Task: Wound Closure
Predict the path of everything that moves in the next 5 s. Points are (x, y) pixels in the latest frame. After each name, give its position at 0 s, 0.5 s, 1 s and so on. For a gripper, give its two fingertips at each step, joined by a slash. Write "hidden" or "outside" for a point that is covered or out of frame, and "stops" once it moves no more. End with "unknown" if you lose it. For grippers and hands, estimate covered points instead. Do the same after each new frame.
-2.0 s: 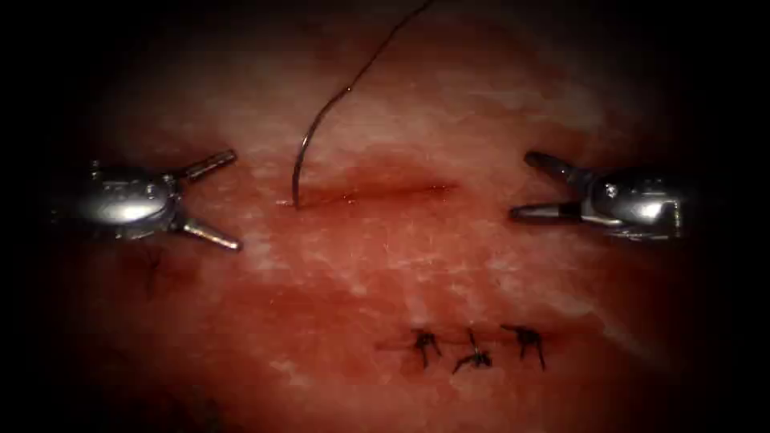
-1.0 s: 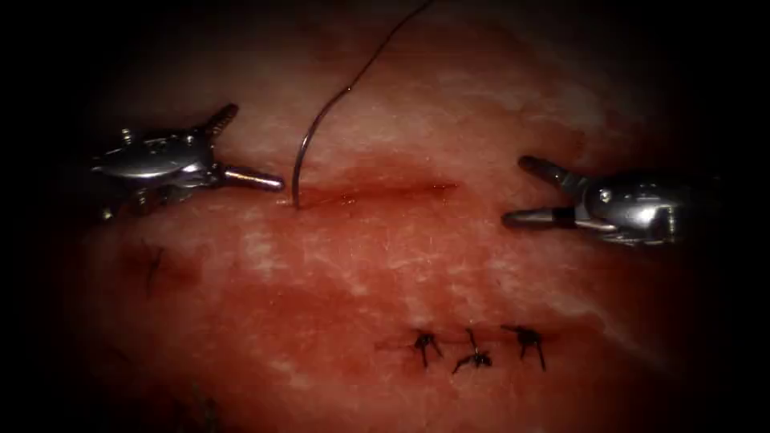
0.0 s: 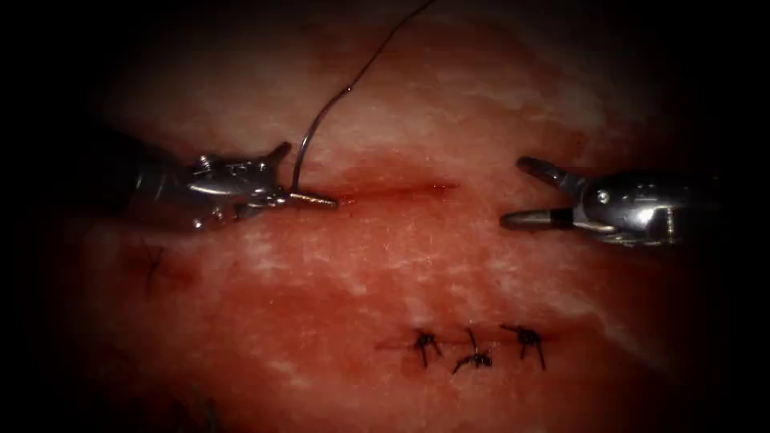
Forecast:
curved suture needle with thread: (310, 138) (310, 138) (326, 170) (322, 156) (327, 160) (339, 177) (348, 186) (353, 184) (361, 176) (358, 158) (337, 138)
left gripper: (289, 144)/(337, 204) (296, 150)/(331, 192) (318, 168)/(324, 177) (315, 155)/(321, 165) (325, 159)/(330, 169) (343, 173)/(347, 184) (354, 184)/(358, 194) (355, 189)/(359, 199) (318, 174)/(332, 239) (298, 180)/(321, 283) (316, 212)/(340, 305)
right gripper: (517, 162)/(500, 220) (511, 164)/(493, 223) (507, 164)/(488, 223) (491, 165)/(472, 225) (466, 152)/(441, 210) (435, 129)/(401, 184) (406, 116)/(372, 161) (379, 118)/(362, 141) (367, 110)/(356, 130) (346, 94)/(341, 115) (312, 80)/(310, 101)

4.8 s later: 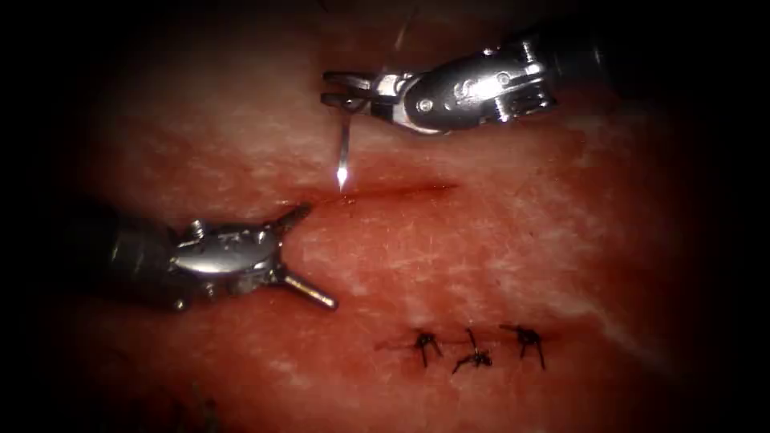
curved suture needle with thread: (345, 140) (325, 135) (310, 141) (301, 150) (291, 160) (282, 170) (282, 193) (286, 204) (294, 211) (303, 216) (313, 221)
left gripper: (309, 207)/(336, 306) (326, 220)/(346, 303) (327, 226)/(344, 302) (322, 227)/(338, 299) (318, 228)/(331, 297) (313, 229)/(325, 295) (302, 235)/(312, 291) stops
right gripper: (324, 77)/(321, 99) (294, 85)/(292, 105) (283, 95)/(282, 113) (276, 110)/(275, 127) (268, 125)/(269, 141) (261, 140)/(262, 155) (261, 166)/(264, 183) (264, 178)/(267, 195) (270, 189)/(273, 206) (279, 197)/(283, 214) (289, 205)/(293, 222)

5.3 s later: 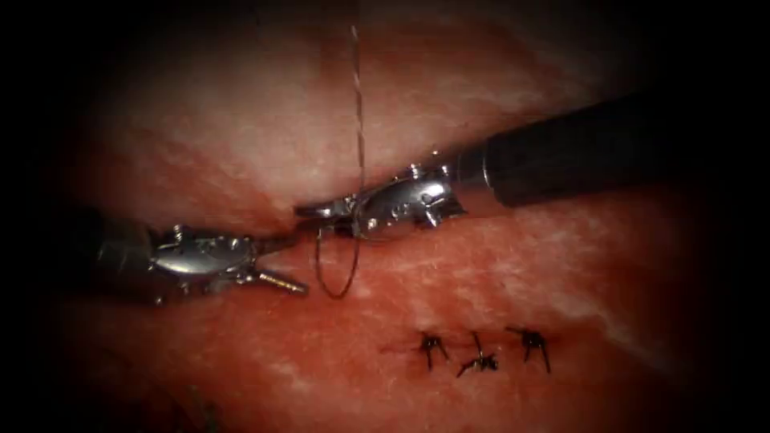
curved suture needle with thread: (319, 224) (324, 223) (308, 200) (303, 192) (299, 192) (301, 185) (310, 172) (310, 156) (311, 144) (309, 136) (306, 134)
right gripper: (295, 210)/(298, 226) (301, 213)/(304, 229) (288, 184)/(290, 201) (301, 133)/(300, 189) (296, 145)/(294, 191) (277, 162)/(278, 180) (284, 145)/(285, 162) (282, 128)/(283, 146) (286, 115)/(285, 134) (288, 101)/(287, 120) (282, 98)/(281, 117)

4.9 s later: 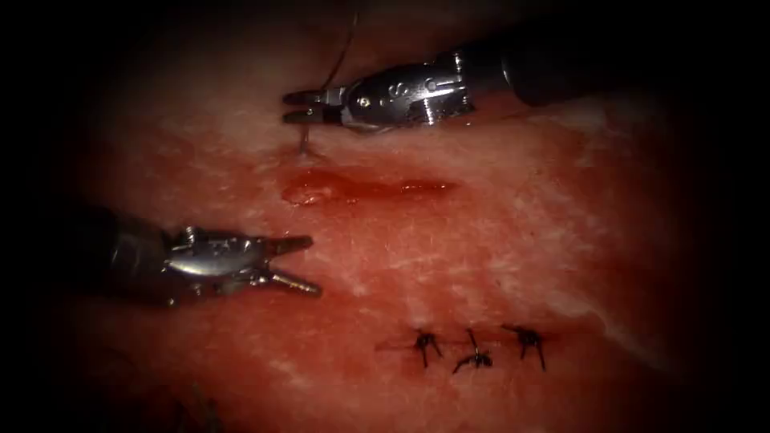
curved suture needle with thread: (307, 135) (301, 130) (298, 130) (296, 132) (297, 129) (299, 124) (299, 119) (297, 121) (297, 130) (300, 142) (298, 164)
right gripper: (284, 99)/(283, 118) (273, 95)/(274, 114) (274, 89)/(276, 107) (268, 94)/(268, 112) (269, 86)/(268, 103) (270, 79)/(269, 94) (270, 74)/(269, 88) (267, 76)/(267, 88) (268, 87)/(268, 97) (272, 105)/(272, 114) (267, 136)/(269, 143)

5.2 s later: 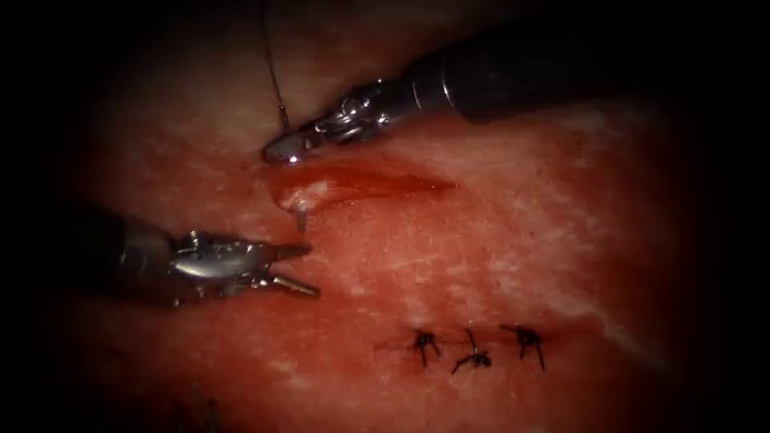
curved suture needle with thread: (296, 176) (299, 179) (302, 183) (303, 183) (300, 186) (311, 237) (301, 213) (296, 176) (296, 156) stops
left gripper: (310, 249)/(319, 295) (305, 237)/(310, 281) (300, 225)/(302, 267) (315, 217)/(318, 244) (317, 214)/(319, 231) (327, 252)/(328, 269) (316, 237)/(319, 258) (317, 204)/(321, 226) (322, 186)/(325, 209) stops
right gripper: (263, 152)/(266, 158) (294, 150)/(297, 142) (324, 148)/(328, 126) (317, 149)/(324, 125) (310, 149)/(319, 125) (306, 153)/(316, 128) (312, 143)/(322, 121) (309, 130)/(317, 125) (300, 124)/(307, 132) (285, 133)/(292, 142) (273, 140)/(279, 149)

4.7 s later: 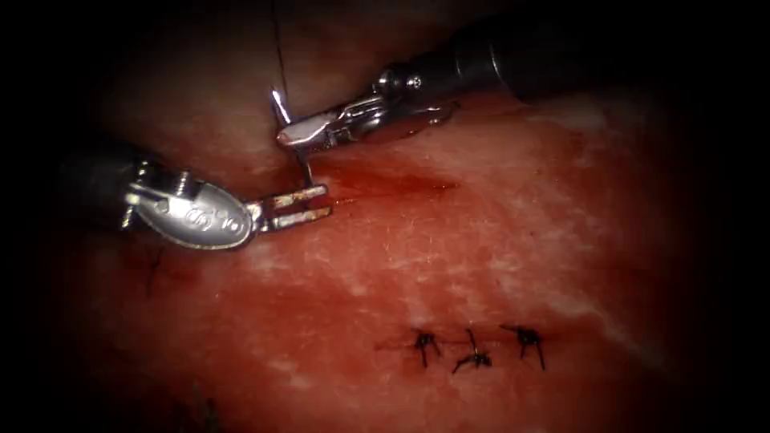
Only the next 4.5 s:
curved suture needle with thread: (301, 159) (298, 158) (309, 152) (317, 150) (319, 153) (321, 157) (320, 156) (318, 152) (314, 154) (309, 164)
left gripper: (326, 189)/(331, 210) (324, 189)/(328, 211) (288, 164)/(310, 243) (273, 158)/(301, 252) (290, 177)/(307, 232) (306, 196)/(312, 213) (318, 198)/(320, 206) (304, 212)/(301, 219) (301, 219)/(296, 226) (299, 223)/(294, 230)
right gripper: (278, 137)/(285, 146) (269, 142)/(276, 151) (279, 138)/(284, 143) (288, 129)/(292, 135) (290, 123)/(292, 132) (291, 116)/(292, 129) (289, 112)/(291, 127) (282, 107)/(284, 123) (276, 111)/(276, 127) (269, 120)/(266, 138)

